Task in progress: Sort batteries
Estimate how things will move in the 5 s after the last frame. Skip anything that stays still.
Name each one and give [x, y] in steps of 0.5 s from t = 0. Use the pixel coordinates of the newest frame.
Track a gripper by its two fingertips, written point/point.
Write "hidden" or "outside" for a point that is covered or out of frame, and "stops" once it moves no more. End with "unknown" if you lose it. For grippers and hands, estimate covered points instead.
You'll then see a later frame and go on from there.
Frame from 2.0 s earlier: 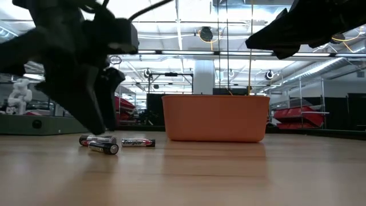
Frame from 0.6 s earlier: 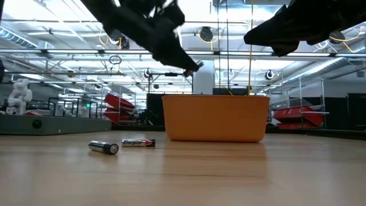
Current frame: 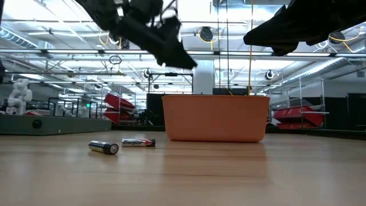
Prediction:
black and silver battery: [138, 142] [138, 142] [138, 142] [138, 142] [142, 123] [206, 82] hidden hidden hidden hidden hidden
black and silver battery: [104, 148] [104, 148] [104, 148] [104, 148] [104, 148] [104, 148] [104, 148] [104, 148] [104, 148] [97, 148] [94, 146]
robot's left gripper: [193, 67]/[197, 65] [162, 59]/[157, 49] [159, 118]/[158, 118] [144, 159]/[141, 163] [159, 125]/[159, 124] [214, 77]/[214, 77] [196, 85]/[201, 83] [166, 32]/[159, 21] [135, 90]/[116, 88] [120, 153]/[94, 161] [101, 169]/[97, 170]
robot's right gripper: [247, 39]/[245, 41] [245, 42]/[243, 44] [244, 44]/[242, 46] [247, 46]/[245, 48] [247, 46]/[245, 48] [244, 38]/[243, 40] [244, 37]/[243, 40] [247, 44]/[245, 46] [252, 43]/[249, 46] stops

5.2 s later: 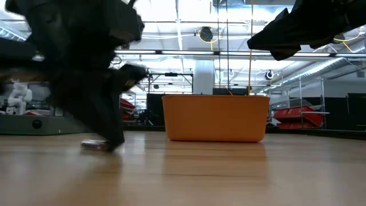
black and silver battery: [96, 145] [88, 141] [72, 141] [63, 141] [69, 134] [96, 116] [123, 97] [139, 86] hidden hidden hidden
robot's left gripper: [118, 148]/[115, 149] [135, 103]/[134, 103] [72, 120]/[39, 126] [75, 140]/[44, 147] [49, 160]/[45, 160] [74, 136]/[71, 137] [109, 104]/[107, 105] [165, 85]/[165, 86] [188, 77]/[187, 83] [178, 56]/[178, 59] [142, 48]/[143, 48]
robot's right gripper: [252, 43]/[249, 45] [252, 43]/[249, 46] [252, 45]/[249, 47] [251, 44]/[249, 46] [252, 43]/[249, 45] [252, 43]/[249, 45] [251, 44]/[249, 46] [250, 45]/[247, 48] [251, 49]/[248, 51] [245, 22]/[244, 25] [255, 27]/[255, 27]

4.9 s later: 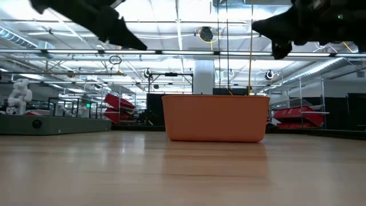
robot's left gripper: [147, 47]/[148, 47] [119, 50]/[120, 50] [97, 53]/[95, 50] [88, 43]/[77, 32] [74, 40]/[59, 29] [77, 35]/[70, 30] [78, 35]/[75, 33] stops
robot's right gripper: [252, 25]/[251, 25] [265, 32]/[265, 32] [278, 21]/[278, 21] [280, 24]/[280, 24] [280, 24]/[280, 24] [280, 24]/[280, 24] [279, 27]/[279, 27] [274, 61]/[274, 61] [278, 70]/[278, 70] [281, 56]/[281, 56] [284, 52]/[284, 52]

